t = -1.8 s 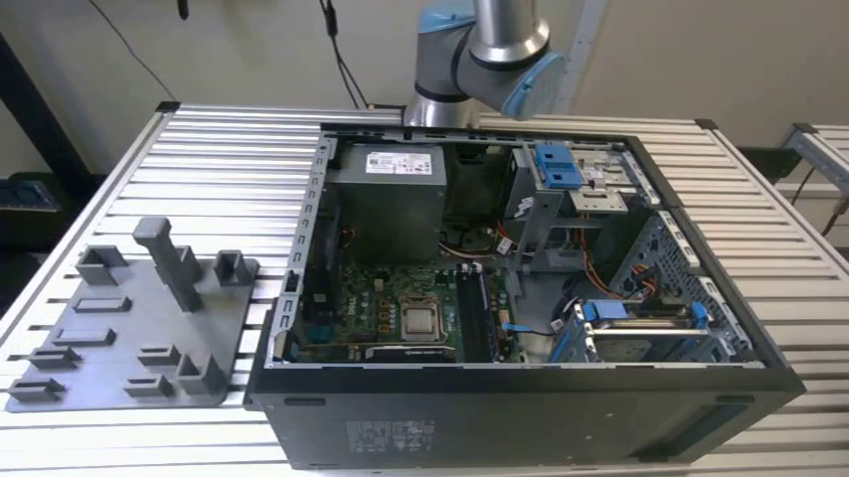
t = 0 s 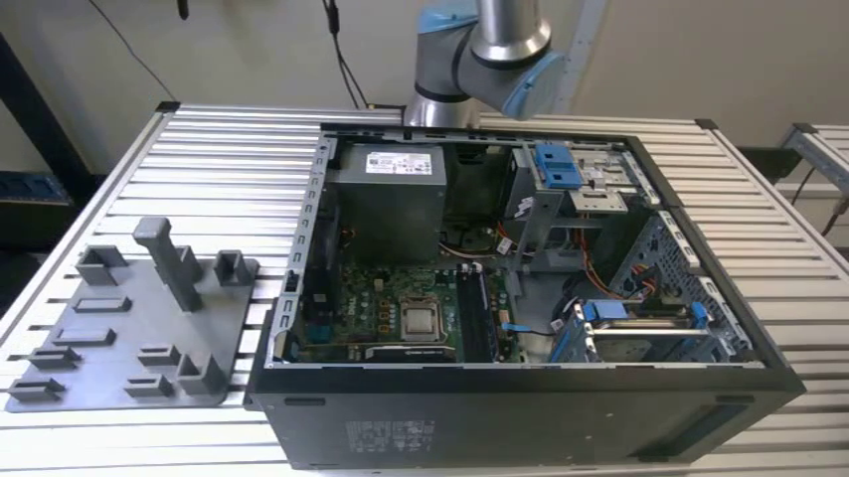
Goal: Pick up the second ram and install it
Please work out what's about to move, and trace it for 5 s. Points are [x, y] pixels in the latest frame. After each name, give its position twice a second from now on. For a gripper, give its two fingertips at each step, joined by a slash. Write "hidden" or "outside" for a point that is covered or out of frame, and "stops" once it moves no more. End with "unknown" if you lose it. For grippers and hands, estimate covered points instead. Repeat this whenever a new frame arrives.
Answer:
RAM stick with white label: [0, 184] [2, 184] [4, 184] [26, 186] [48, 186] [72, 187] [97, 188] [124, 189] [151, 190] [178, 191] [206, 193]
gripper: outside outside [0, 188]/outside [23, 188]/[20, 192] [46, 189]/[43, 192] [71, 189]/[68, 193] [95, 190]/[93, 193] [120, 190]/[118, 194] [147, 191]/[145, 195] [174, 193]/[172, 196] [202, 194]/[201, 198]

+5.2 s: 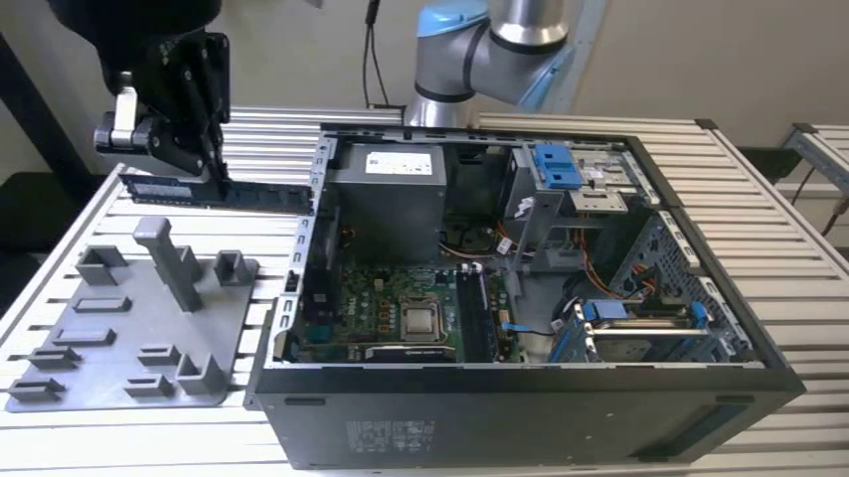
RAM stick with white label: [218, 193] [246, 195] [275, 197] [304, 200] [333, 201] [348, 202] [359, 203] [365, 204] [371, 205] [377, 205] [393, 205]
gripper: [213, 195]/[212, 198] [242, 196]/[241, 200] [270, 198]/[269, 202] [298, 200]/[297, 203] [327, 201]/[327, 205] [348, 201]/[348, 205] [358, 202]/[358, 205] [361, 202]/[361, 206] [366, 204]/[366, 207] [374, 205]/[374, 208] [387, 205]/[387, 208]

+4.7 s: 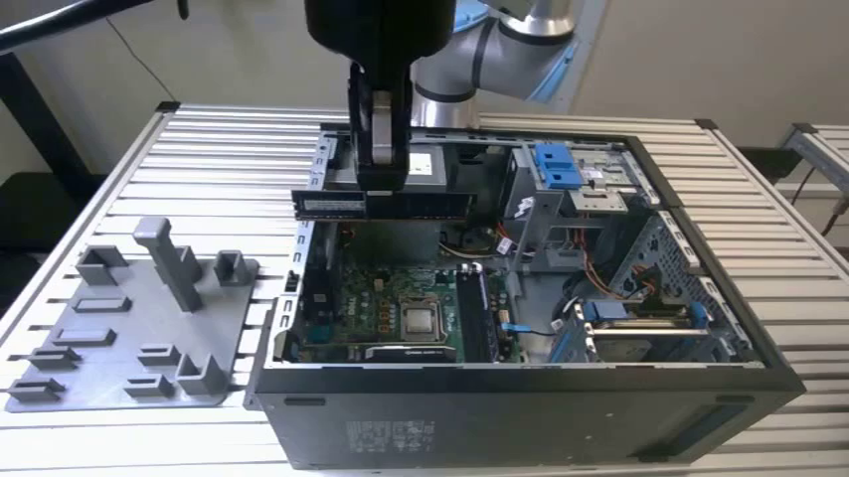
RAM stick with white label: [383, 205] [399, 205] [418, 206] [439, 207] [464, 207] [490, 208] [499, 209] [503, 209] [511, 210] [523, 211] [531, 211]
gripper: [379, 205]/[379, 208] [394, 205]/[394, 208] [415, 205]/[416, 209] [438, 205]/[438, 209] [461, 206]/[462, 209] [483, 206]/[484, 210] [493, 207]/[494, 210] [497, 208]/[498, 211] [504, 208]/[505, 212] [516, 208]/[517, 212] [527, 208]/[528, 211]

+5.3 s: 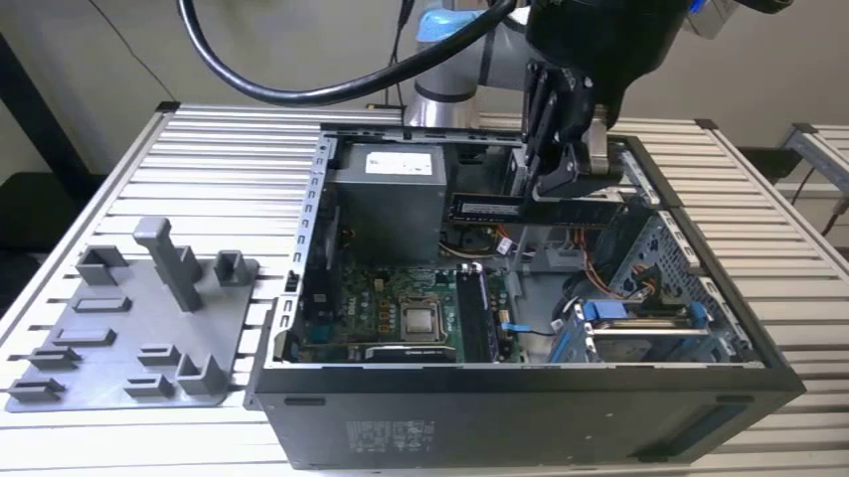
RAM stick with white label: [536, 211] [537, 211] [537, 210] [536, 206] [535, 200] [534, 192] [532, 186] [530, 178] [527, 167] [523, 156] [519, 147]
gripper: [530, 208]/[532, 211] [532, 208]/[533, 211] [532, 207]/[533, 211] [531, 203]/[532, 207] [529, 197]/[530, 200] [528, 190]/[529, 193] [527, 183]/[528, 186] [524, 174]/[525, 177] [520, 164]/[521, 167] [516, 152]/[517, 155] [512, 143]/[513, 146]

